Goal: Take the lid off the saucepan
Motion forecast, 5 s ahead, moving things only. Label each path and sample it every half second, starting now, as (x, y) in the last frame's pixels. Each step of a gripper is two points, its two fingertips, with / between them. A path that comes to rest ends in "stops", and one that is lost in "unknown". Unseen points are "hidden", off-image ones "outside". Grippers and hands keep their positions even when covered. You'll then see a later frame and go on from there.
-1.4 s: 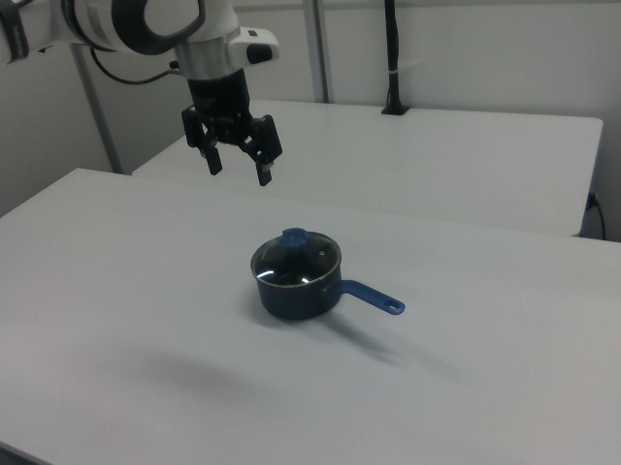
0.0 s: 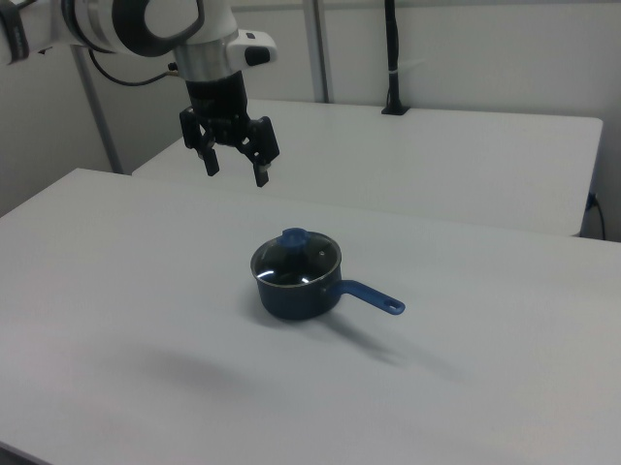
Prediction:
glass lid with blue knob: (296, 258) (296, 258) (296, 258) (296, 258) (296, 258) (295, 257) (294, 257) (293, 256) (291, 249) (286, 236) (281, 223)
gripper: (263, 184)/(218, 175) (265, 182)/(220, 171) (273, 183)/(237, 168) (285, 204)/(254, 189) (296, 219)/(265, 205) (307, 236)/(276, 223) (305, 249)/(274, 238) (303, 250)/(281, 244) (303, 248)/(282, 241) (300, 231)/(278, 225) (295, 206)/(271, 201)

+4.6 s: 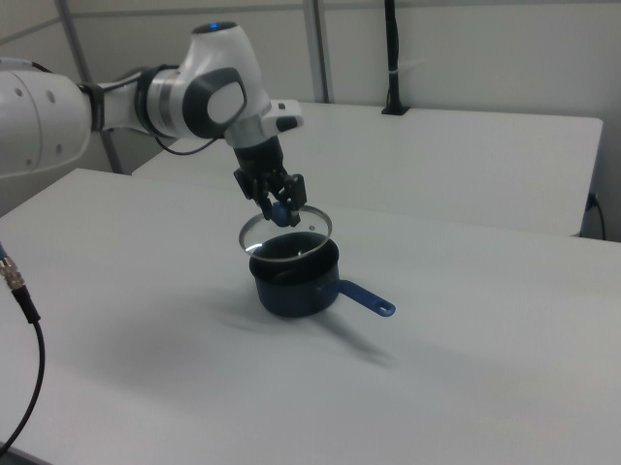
glass lid with blue knob: (285, 232) (279, 220) (265, 215) (234, 225) (203, 235) (187, 250) (184, 270) (184, 284) (184, 295) (185, 305) (185, 308)
gripper: (297, 225)/(274, 220) (295, 204)/(270, 199) (279, 204)/(253, 200) (235, 209)/(208, 206) (209, 221)/(181, 219) (203, 237)/(176, 236) (199, 261)/(172, 261) (200, 279)/(174, 279) (199, 294)/(173, 294) (197, 299)/(170, 300) (202, 284)/(162, 285)

